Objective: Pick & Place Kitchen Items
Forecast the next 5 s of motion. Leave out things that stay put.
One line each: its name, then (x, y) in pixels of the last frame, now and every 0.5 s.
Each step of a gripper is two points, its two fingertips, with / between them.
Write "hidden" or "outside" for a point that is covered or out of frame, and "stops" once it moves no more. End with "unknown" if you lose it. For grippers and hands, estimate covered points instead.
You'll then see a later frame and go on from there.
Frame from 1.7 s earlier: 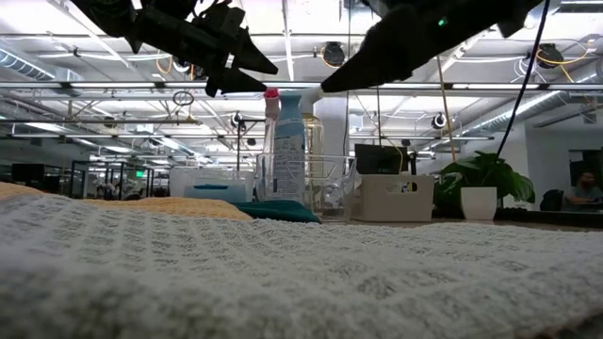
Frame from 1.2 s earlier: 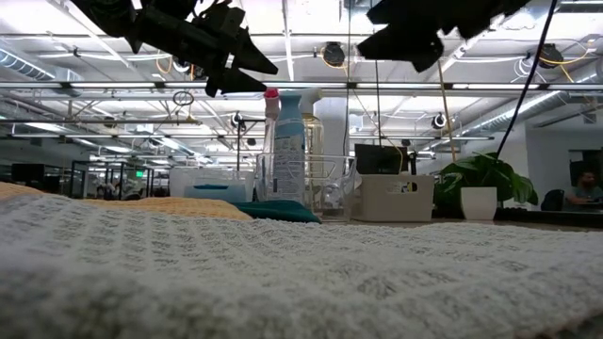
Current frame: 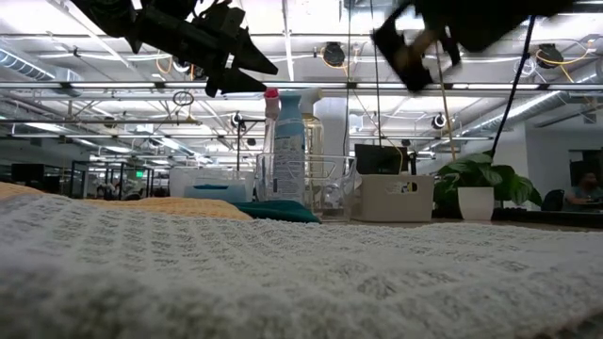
gray folded towel: (301, 273) (372, 271) (443, 268) (443, 268) (443, 268) (424, 270) (398, 271) (405, 245) (405, 184) (384, 142) (398, 148)
robot's right gripper: outside (496, 218)/(496, 218) (464, 131)/(464, 131) (474, 83)/(477, 124) (506, 162)/(511, 218) (508, 204)/(512, 258) (523, 267)/(524, 286) (494, 243)/(494, 243) (431, 92)/(430, 92) (407, 78)/(407, 78) (406, 91)/(406, 91)

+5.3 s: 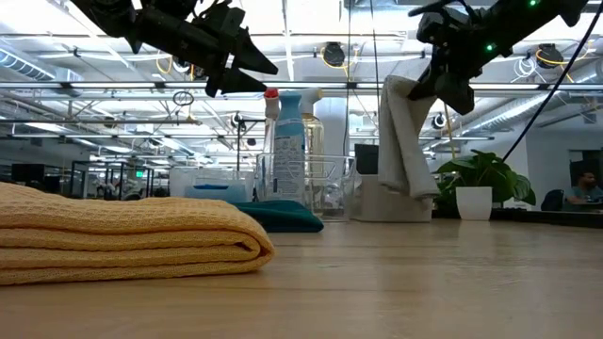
gray folded towel: (405, 143) (401, 149) (402, 153) (396, 157) (392, 177) (392, 186) stops
robot's right gripper: (412, 88)/(412, 88) (418, 99)/(418, 99) (410, 118)/(410, 118) (393, 130)/(393, 130) (382, 164)/(382, 163) (383, 174)/(382, 172) (383, 165)/(383, 151) (377, 108)/(386, 99) (399, 76)/(404, 81) (413, 68)/(411, 78) (475, 2)/(458, 20)

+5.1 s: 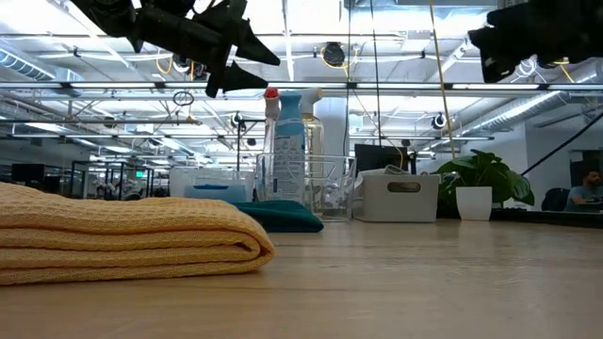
orange folded towel: (122, 237) (122, 237) (122, 237) (122, 237) (121, 238) (113, 241) (115, 240) (125, 237) (104, 230) (75, 223) (72, 222)
teal folded towel: (259, 217) (259, 217) (259, 217) (259, 217) (256, 217) (250, 220) (250, 220) (251, 220) (246, 220) (239, 218) (239, 218)
robot's left gripper: (269, 83)/(279, 62) (282, 42)/(279, 5) (282, 123)/(286, 119) (275, 192)/(275, 192) (247, 224)/(247, 224) (254, 196)/(254, 195) (156, 150)/(156, 150) (140, 233)/(139, 232) (59, 259)/(60, 258) (39, 224)/(40, 224) (139, 147)/(141, 141)
robot's right gripper: (481, 5)/(466, 20) outside (494, 3)/(492, 5) (493, 8)/(491, 10) stops

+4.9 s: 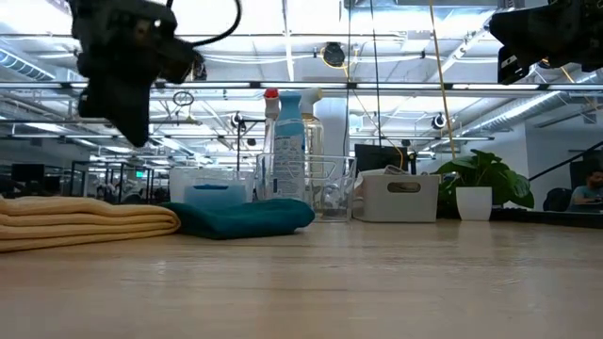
orange folded towel: (72, 222) (72, 222) (70, 221) (70, 220) (126, 178) (207, 123) (305, 100) (357, 105) (359, 111) (367, 110) (387, 107)
teal folded towel: (239, 218) (239, 218) (239, 218) (239, 218) (251, 218) (259, 216) stops
robot's left gripper: (139, 143)/(142, 139) (137, 178)/(125, 162) (82, 234)/(60, 215) (79, 234)/(78, 233) (136, 146)/(135, 146) (194, 57)/(194, 56) (291, 47)/(292, 47) (331, 57)/(331, 56) (332, 59)/(333, 59) (332, 61)/(333, 60) (334, 42)/(339, 36)
robot's right gripper: (492, 12)/(490, 14) (492, 12)/(490, 14) (492, 15)/(490, 16) (492, 15)/(490, 17) (492, 15)/(490, 17) (488, 10)/(486, 12) (446, 28)/(444, 31) outside/(400, 21) (357, 35)/(357, 53) (354, 53)/(353, 61) (368, 47)/(367, 48)

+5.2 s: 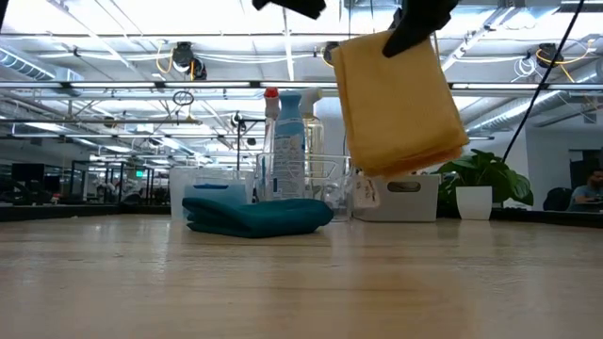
orange folded towel: (397, 105) (396, 126) (394, 147) (395, 162) (399, 171) (399, 174) stops
robot's left gripper: (318, 19)/(323, 11) outside outside outside outside outside outside outside outside (279, 86)/(281, 80) (258, 161)/(257, 159)
robot's right gripper: (380, 52)/(379, 52) (392, 83)/(391, 83) (384, 123)/(384, 123) (377, 165)/(377, 165) (383, 170)/(383, 169) (385, 140)/(387, 137) (388, 178)/(388, 177) (392, 196)/(392, 196) (383, 143)/(383, 142) (377, 61)/(377, 62) (376, 59)/(376, 59)

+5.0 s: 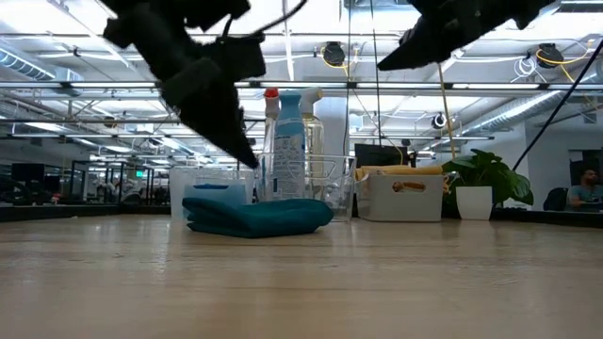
teal folded towel: (258, 218) (268, 217) (296, 219) (305, 219) (326, 220) (384, 221) (386, 220) (396, 211) (417, 167) (423, 118) (410, 112)
robot's left gripper: (258, 161)/(257, 159) (231, 238)/(235, 237) (314, 169)/(322, 155) (247, 177)/(244, 180) (289, 224)/(291, 227) (333, 234)/(340, 235) (338, 228)/(346, 228) (341, 195)/(347, 193) (339, 73)/(346, 61) (335, 84)/(342, 74) (332, 89)/(339, 80)
robot's right gripper: (376, 59)/(376, 59) (374, 66)/(374, 66) (375, 63)/(374, 65) (393, 78)/(383, 104) (406, 146)/(407, 176) (403, 208)/(416, 237) (402, 219)/(410, 237) (409, 194)/(409, 195) (418, 124)/(418, 124) (430, 80)/(430, 80) (403, 103)/(403, 103)

